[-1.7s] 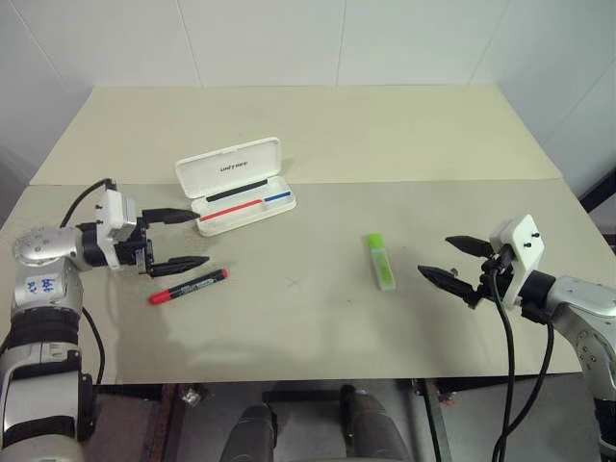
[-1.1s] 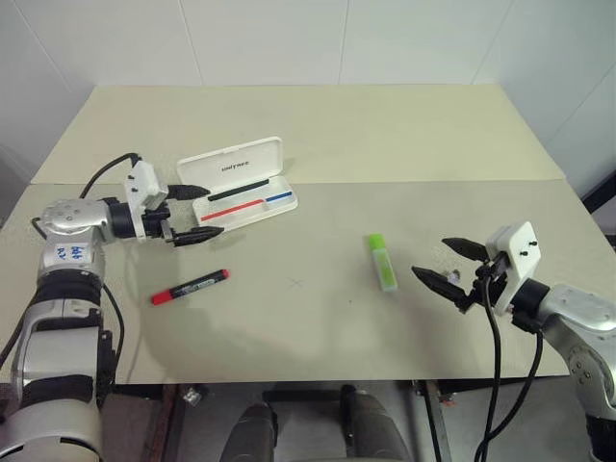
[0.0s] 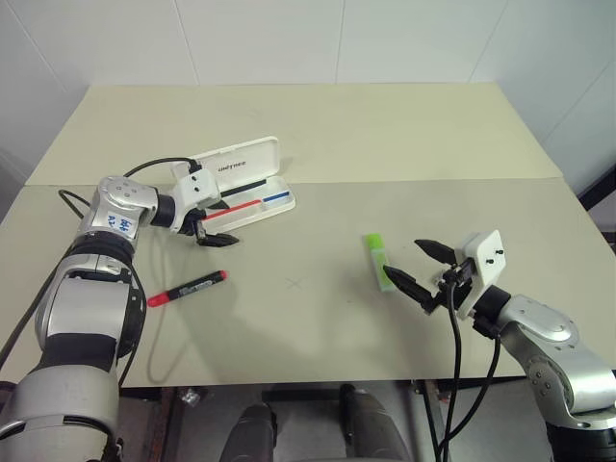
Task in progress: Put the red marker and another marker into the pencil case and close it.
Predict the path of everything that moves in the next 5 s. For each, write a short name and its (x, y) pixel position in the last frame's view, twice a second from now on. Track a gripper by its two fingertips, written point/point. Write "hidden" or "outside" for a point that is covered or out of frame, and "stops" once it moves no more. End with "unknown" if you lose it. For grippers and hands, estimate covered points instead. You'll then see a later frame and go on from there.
white pencil case: (235, 187) (237, 186) (239, 184) (253, 190) (272, 212) (291, 234) (300, 253) (302, 263) stops
left gripper: (230, 207)/(240, 241) (231, 211)/(238, 235) (232, 216)/(237, 229) (243, 226)/(246, 235) (256, 249)/(258, 258) (270, 273)/(271, 282) (283, 280)/(282, 304) (295, 272)/(293, 320) (214, 247)/(216, 291) (185, 252)/(185, 293) (174, 265)/(172, 305)
right gripper: (415, 241)/(383, 267) (415, 237)/(383, 263) (415, 233)/(384, 259) (423, 237)/(392, 262) (444, 250)/(413, 276) (465, 262)/(434, 290) (467, 260)/(436, 289) (464, 254)/(432, 282) (450, 248)/(421, 276) (446, 265)/(426, 301) (444, 276)/(429, 318)

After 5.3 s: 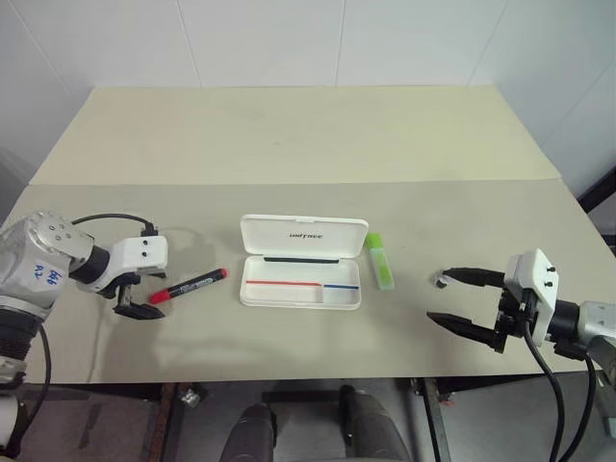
red-capped black marker: (189, 287) (188, 283) (191, 275) (192, 268) (216, 235) (309, 174) (338, 235) (326, 251) (314, 268) (304, 266) (304, 266)
left gripper: (167, 276)/(166, 315) (167, 281)/(169, 294) (172, 275)/(174, 287) (175, 269)/(178, 280) (200, 236)/(202, 246) (285, 181)/(287, 198) (313, 232)/(312, 248) (304, 243)/(303, 258) (295, 254)/(293, 267) (293, 246)/(292, 283) (321, 258)/(312, 302)
right gripper: (442, 272)/(426, 314) (443, 271)/(426, 312) (444, 267)/(427, 308) (446, 264)/(427, 303) (446, 263)/(426, 302) (449, 245)/(431, 289) (441, 245)/(428, 295) (443, 248)/(427, 295) (445, 251)/(427, 296) (446, 247)/(426, 293) (432, 247)/(407, 282)

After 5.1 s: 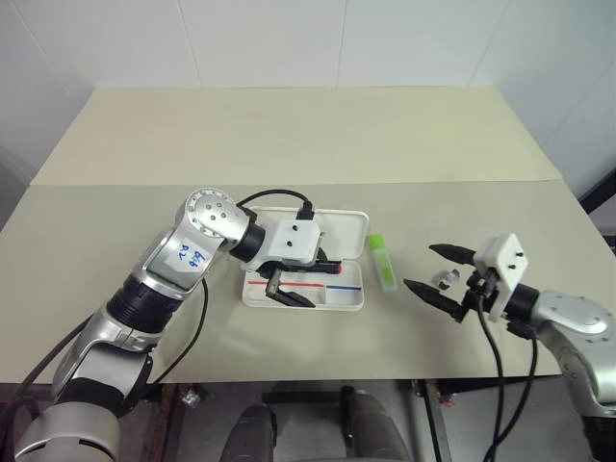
green highlighter: (381, 262) (383, 260) (386, 258) (380, 244) (371, 222) (332, 250) (286, 292) (280, 290) (274, 291) (278, 294) (280, 295)
left gripper: (327, 260)/(316, 306) (306, 254)/(292, 302) (273, 242)/(260, 289) (254, 231)/(245, 277) (232, 219)/(229, 265) (214, 227)/(212, 271) (212, 251)/(209, 295) (206, 250)/(204, 295) (211, 253)/(208, 297) (214, 252)/(212, 296) (218, 249)/(217, 294)
right gripper: (429, 246)/(403, 280) (410, 250)/(387, 272) (396, 254)/(380, 264) (389, 240)/(373, 252) (381, 217)/(365, 233) (339, 241)/(328, 262) (290, 282)/(286, 303) (285, 280)/(280, 300) (278, 281)/(274, 300) (281, 280)/(276, 315) (310, 279)/(305, 325)

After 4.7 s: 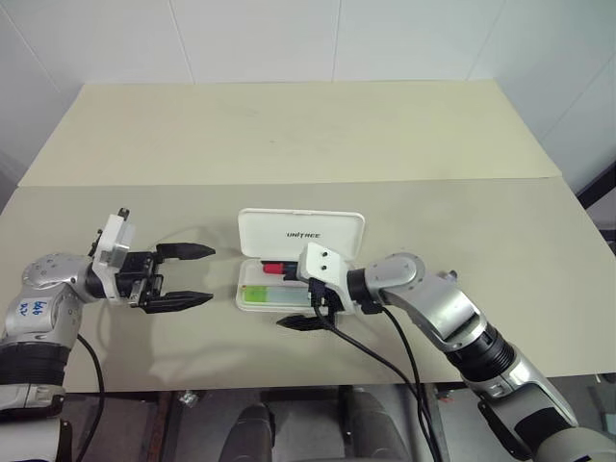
small purple correction tape: (446, 278) hidden hidden (446, 278) (446, 278) (438, 273) (427, 258) (355, 266) (338, 289) (339, 293) (340, 296)
left gripper: (216, 252)/(214, 295) (220, 247)/(218, 293) (228, 246)/(226, 290) (232, 247)/(230, 291) (229, 251)/(227, 296) (229, 252)/(226, 298) (228, 250)/(227, 296) (230, 247)/(228, 292) (228, 251)/(226, 296) (234, 231)/(234, 271) (240, 211)/(243, 245)
right gripper: (283, 277)/(276, 322) (328, 280)/(323, 327) (409, 275)/(404, 319) (455, 253)/(449, 294) (446, 258)/(443, 295) (443, 268)/(442, 280) (435, 257)/(433, 266) (364, 266)/(361, 275) (346, 289)/(345, 297) (362, 273)/(358, 296) (379, 257)/(371, 294)

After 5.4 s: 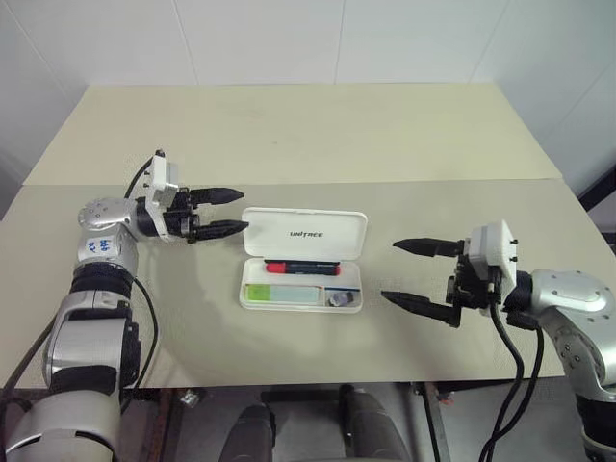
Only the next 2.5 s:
white pencil case: (301, 260) (301, 260) (302, 262) (303, 272) (303, 283) (303, 284)
left gripper: (244, 194)/(249, 224) (253, 203)/(253, 207) (270, 214)/(271, 218) (282, 231)/(282, 235) (286, 259)/(285, 263) (290, 269)/(288, 273)
right gripper: (393, 244)/(381, 293) (414, 236)/(397, 283) (450, 227)/(436, 278) (470, 226)/(465, 280) (456, 228)/(453, 281) (447, 234)/(446, 286)

